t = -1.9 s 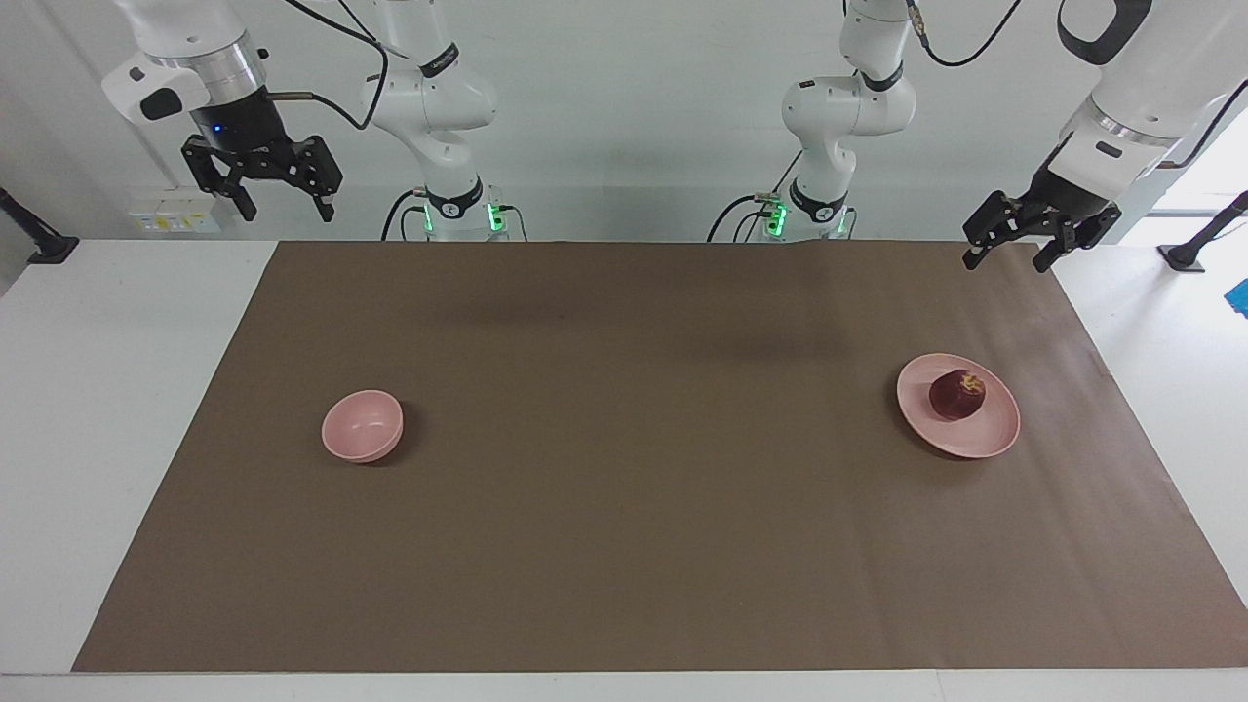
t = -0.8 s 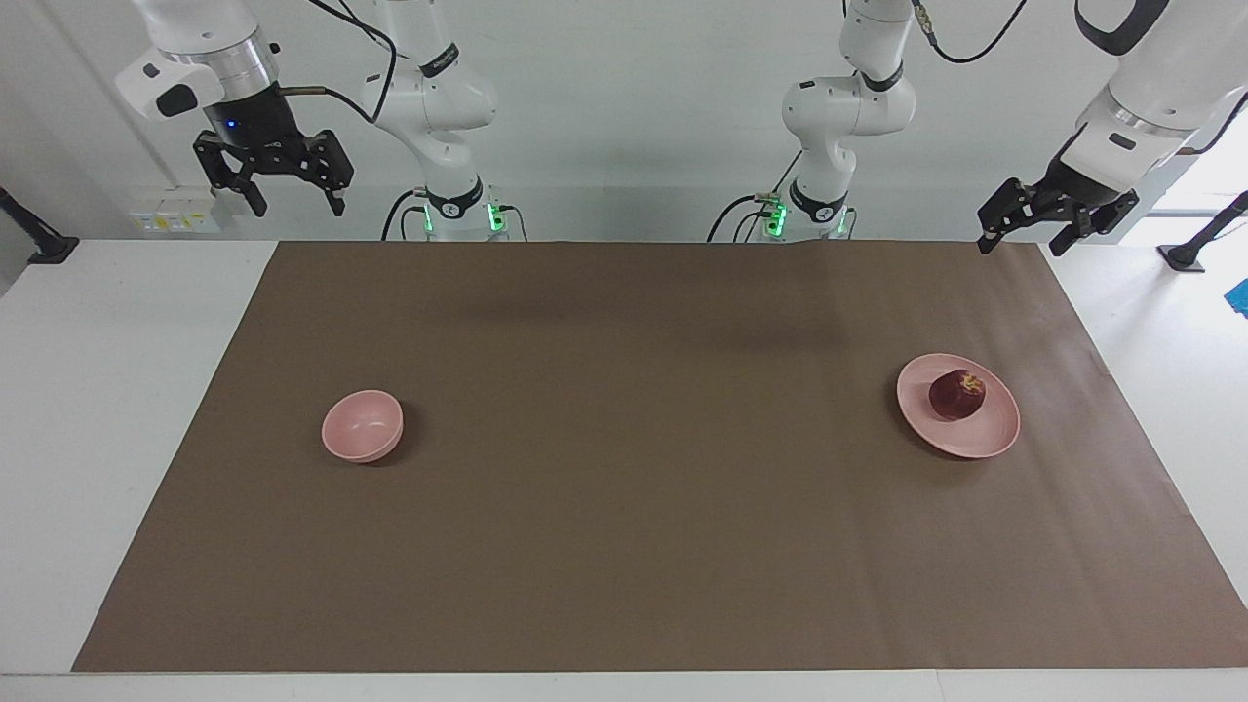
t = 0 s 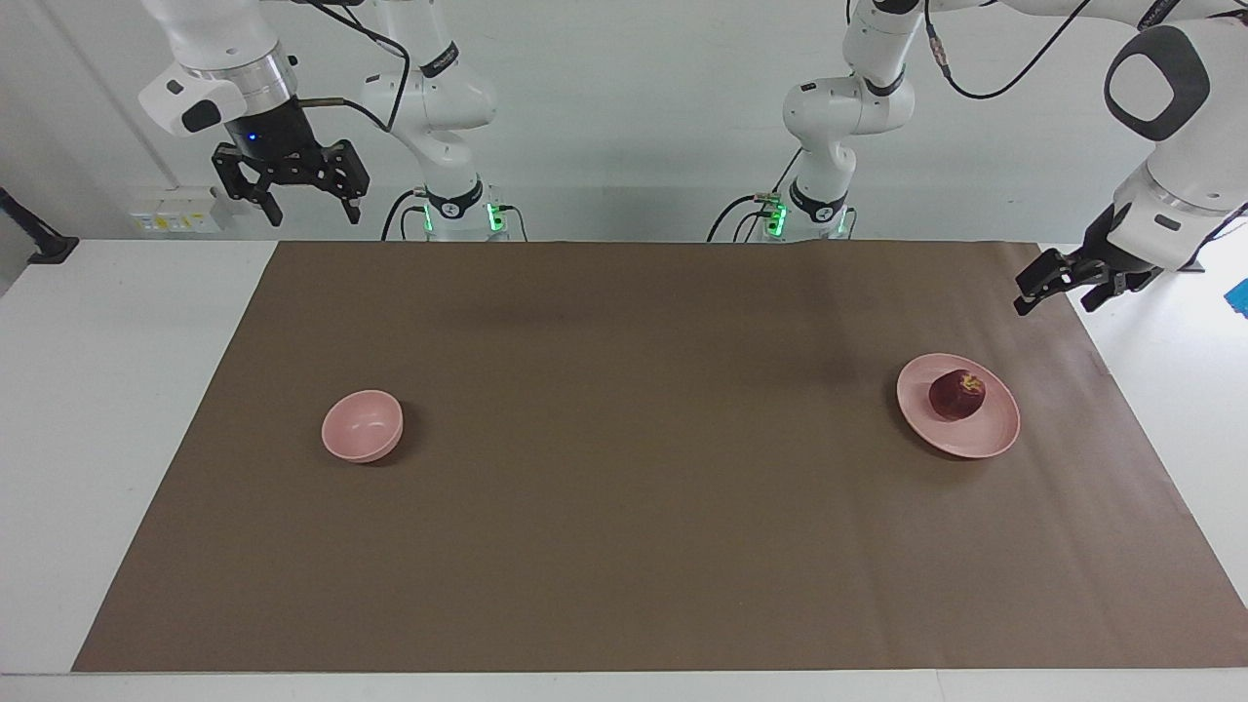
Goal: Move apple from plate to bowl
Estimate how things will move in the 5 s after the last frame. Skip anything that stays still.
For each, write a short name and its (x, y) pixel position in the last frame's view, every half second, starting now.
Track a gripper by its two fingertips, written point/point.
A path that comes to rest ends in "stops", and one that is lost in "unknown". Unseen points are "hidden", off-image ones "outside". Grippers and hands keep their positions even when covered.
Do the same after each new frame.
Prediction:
dark red apple: (957, 394) (957, 394) (957, 394) (957, 394) (957, 394) (957, 393) (956, 380) (944, 344) (932, 319) (912, 307) (767, 267)
robot's left gripper: (1023, 308)/(1085, 305) (1005, 362)/(1061, 357) (974, 401)/(1026, 395) (956, 413)/(1005, 407) (940, 410)/(987, 402) (938, 403)/(982, 396) (944, 399)/(981, 393) (935, 358)/(977, 355) (908, 321)/(951, 318) (857, 296)/(893, 288) (744, 282)/(769, 263)
robot's right gripper: (280, 220)/(352, 218) (281, 223)/(353, 221) (280, 223)/(351, 221) (280, 223)/(351, 221) (281, 223)/(352, 222) (283, 225)/(353, 224) (283, 225)/(353, 224) (290, 229)/(360, 227) (312, 243)/(373, 234) (350, 285)/(401, 270) (405, 301)/(448, 281)

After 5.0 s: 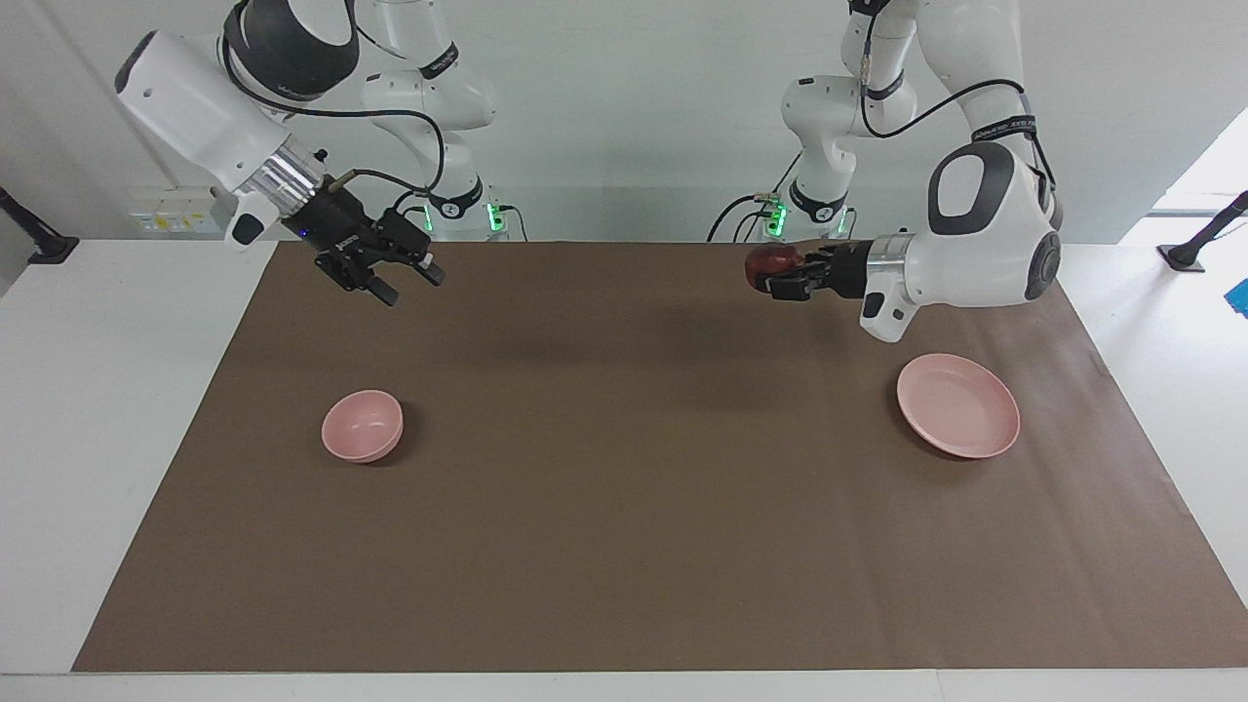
dark red apple: (772, 267) (669, 267) (591, 270) (561, 260) (547, 259) (544, 259) (538, 257) (538, 257) (531, 261) (497, 280) (420, 317)
robot's left gripper: (749, 282)/(775, 263) (659, 285)/(676, 260) (581, 294)/(586, 262) (553, 279)/(559, 247) (540, 279)/(545, 246) (535, 276)/(539, 242) (534, 276)/(538, 243) (534, 276)/(537, 243) (538, 276)/(542, 234) (577, 299)/(582, 258) (639, 318)/(655, 283)
robot's right gripper: (402, 301)/(445, 281) (459, 300)/(491, 268) (511, 288)/(538, 254) (521, 284)/(547, 252) (526, 281)/(552, 249) (528, 278)/(554, 246) (528, 278)/(552, 249) (528, 277)/(552, 249) (528, 279)/(552, 251) (469, 301)/(502, 280) (375, 340)/(423, 328)

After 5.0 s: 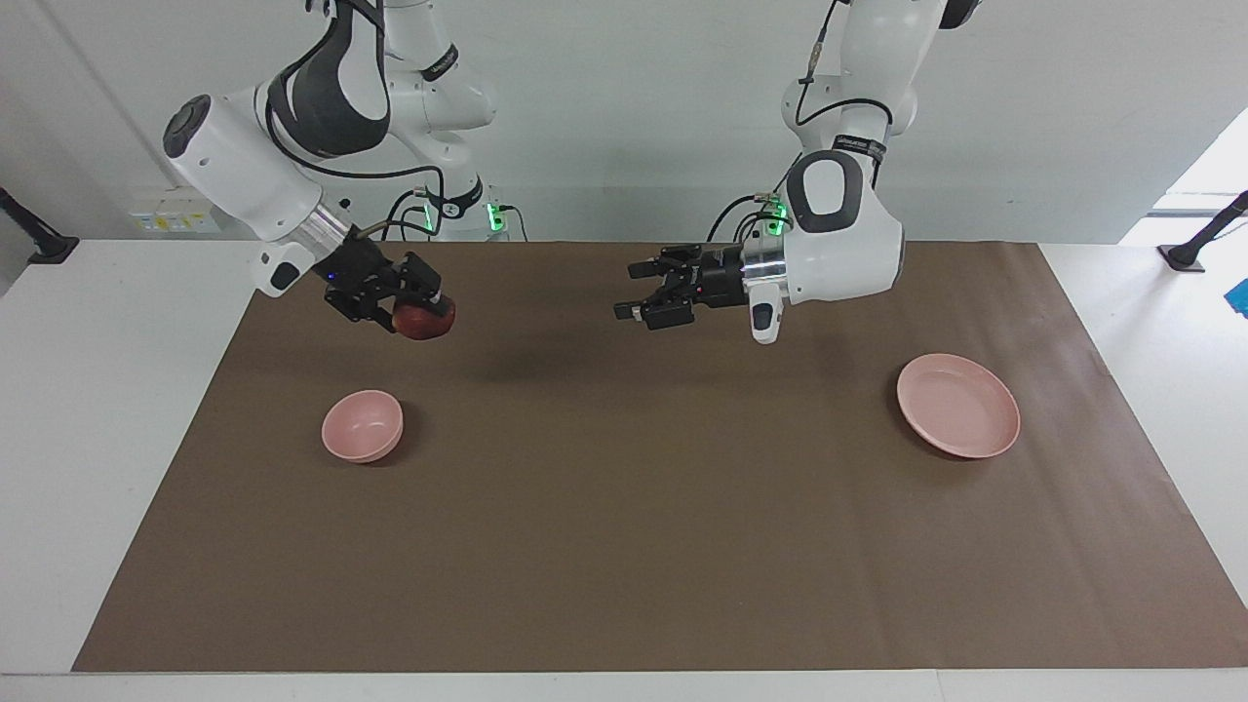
dark red apple: (423, 314) (347, 382) (351, 401) (353, 411) (356, 414) (358, 417) (359, 419) (359, 419) (360, 425) stops
robot's left gripper: (636, 317)/(651, 282) (683, 324)/(715, 303) (739, 330)/(783, 323) (840, 319)/(893, 320) (915, 296)/(978, 301) (947, 268)/(1015, 270) (946, 243)/(1012, 242) (943, 243)/(1006, 241) (961, 252)/(1025, 250) stops
robot's right gripper: (378, 338)/(425, 326) (315, 392)/(374, 384) (318, 410)/(376, 403) (322, 420)/(379, 414) (330, 422)/(385, 415) (329, 426)/(384, 420) (332, 427)/(386, 421) (333, 427)/(386, 421) (329, 427)/(388, 420) (326, 427)/(387, 421) (304, 386)/(371, 385)

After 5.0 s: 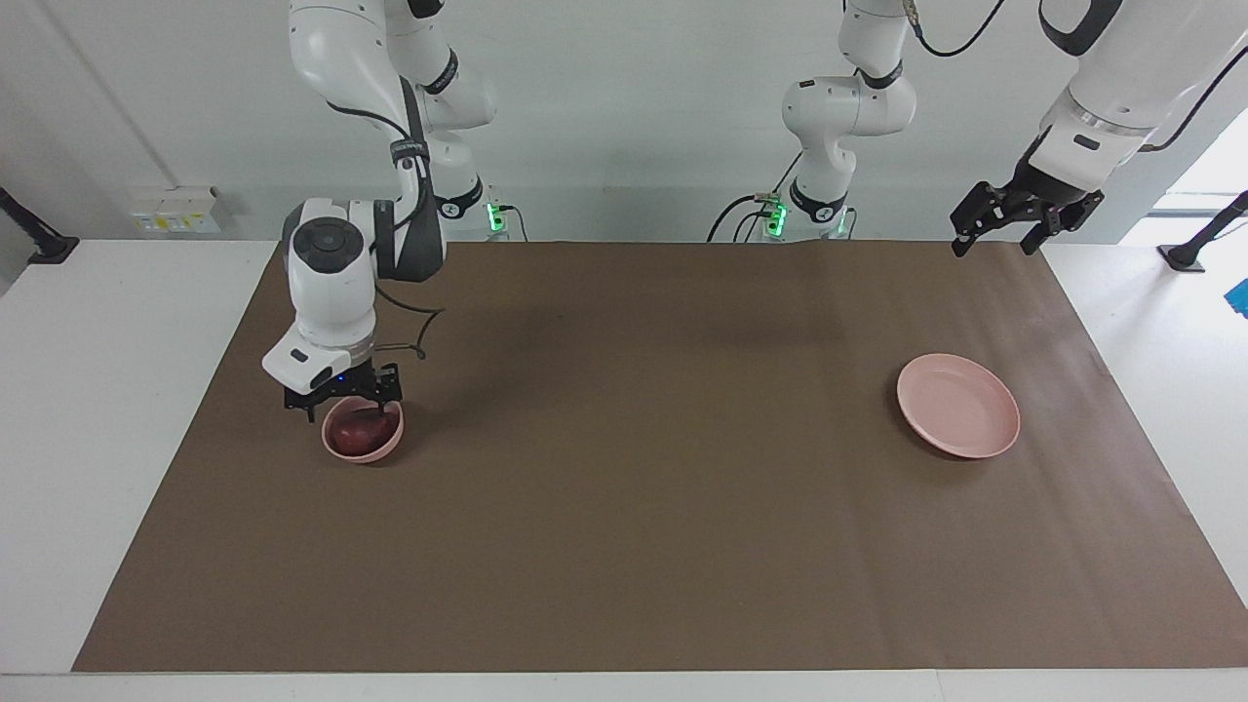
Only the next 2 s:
robot's right gripper: (303, 379)/(371, 378) (306, 280)/(374, 276) (295, 244)/(365, 241) (286, 244)/(357, 241) (273, 216)/(347, 213)

